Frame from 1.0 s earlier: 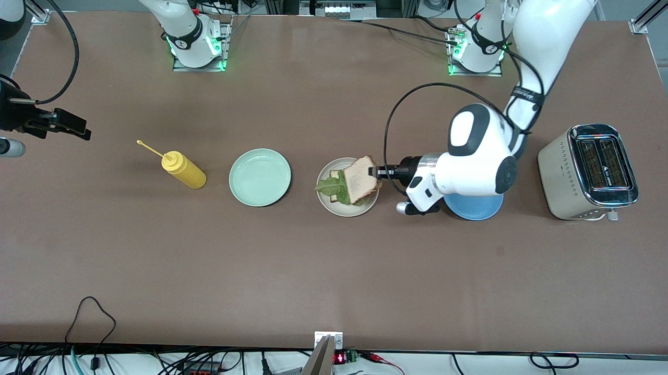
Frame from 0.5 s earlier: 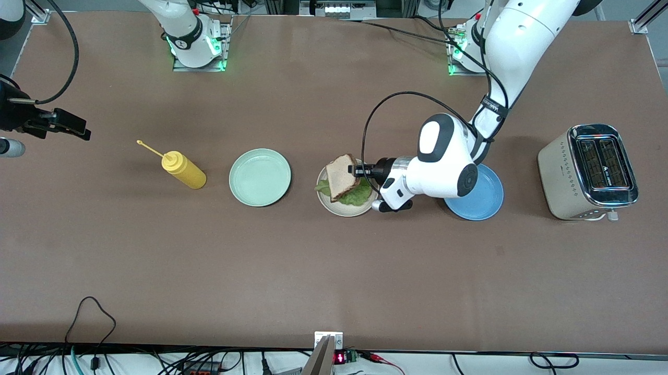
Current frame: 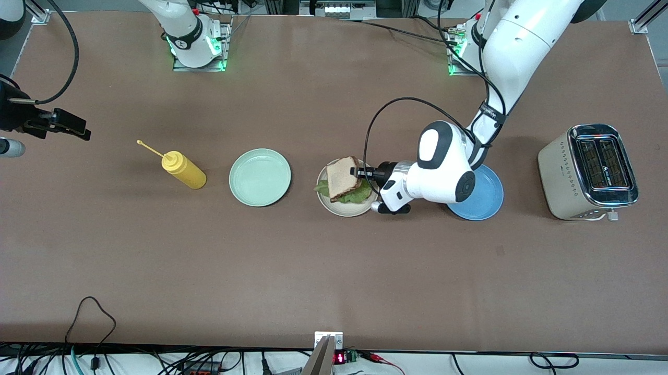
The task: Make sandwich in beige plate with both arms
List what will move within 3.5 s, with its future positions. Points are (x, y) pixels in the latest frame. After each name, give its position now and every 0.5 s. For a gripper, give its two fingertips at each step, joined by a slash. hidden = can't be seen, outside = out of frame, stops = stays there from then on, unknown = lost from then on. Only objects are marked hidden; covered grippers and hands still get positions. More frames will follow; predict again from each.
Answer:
robot's left gripper: (351, 171)/(353, 171) (358, 177)/(360, 177) (355, 180)/(368, 181) (389, 195)/(408, 201) (488, 193)/(519, 204) (562, 174)/(603, 179) (581, 129)/(623, 130) (568, 112)/(609, 112)

